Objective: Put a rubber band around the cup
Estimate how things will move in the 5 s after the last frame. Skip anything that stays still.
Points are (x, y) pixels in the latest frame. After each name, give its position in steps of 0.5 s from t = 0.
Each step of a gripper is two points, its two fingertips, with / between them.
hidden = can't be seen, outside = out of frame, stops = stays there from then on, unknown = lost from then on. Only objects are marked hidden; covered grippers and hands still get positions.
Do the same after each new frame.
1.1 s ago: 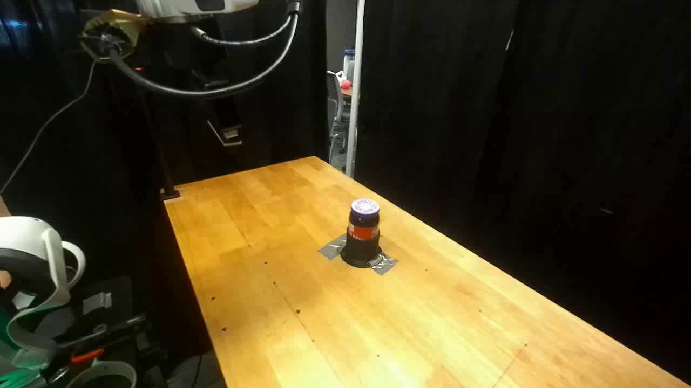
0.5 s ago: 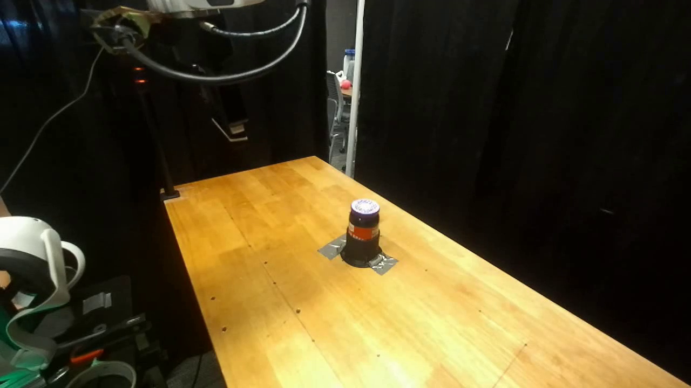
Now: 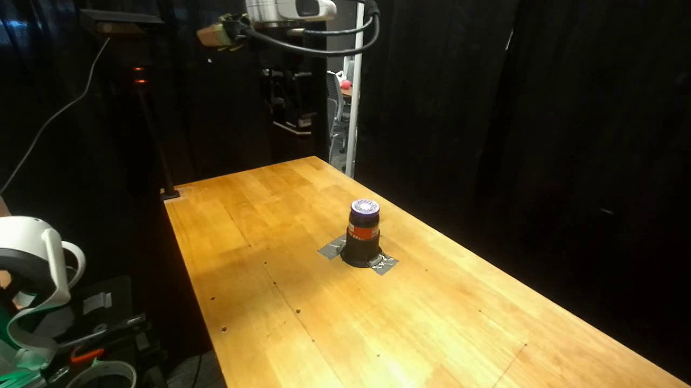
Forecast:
rubber band: (292, 128) (355, 149) (390, 188) (387, 203) (383, 207) (389, 204) (380, 208) (365, 209) (357, 214) (358, 218) (362, 220)
gripper: (304, 139)/(283, 129) (369, 159)/(345, 147) (402, 202)/(379, 187) (395, 220)/(374, 203) (391, 224)/(371, 206) (401, 217)/(381, 199) (388, 224)/(369, 205) (370, 226)/(353, 206) (356, 231)/(342, 209) (354, 235)/(346, 219) (346, 227)/(345, 225)

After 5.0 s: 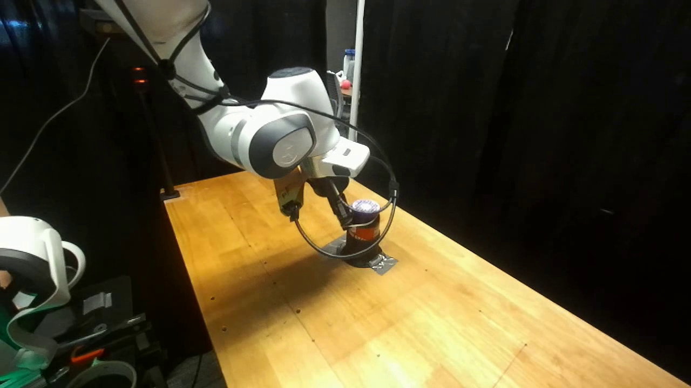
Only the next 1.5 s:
gripper: (346, 227)/(345, 225) (347, 225)/(346, 223) (349, 216)/(348, 214) (348, 211)/(346, 209)

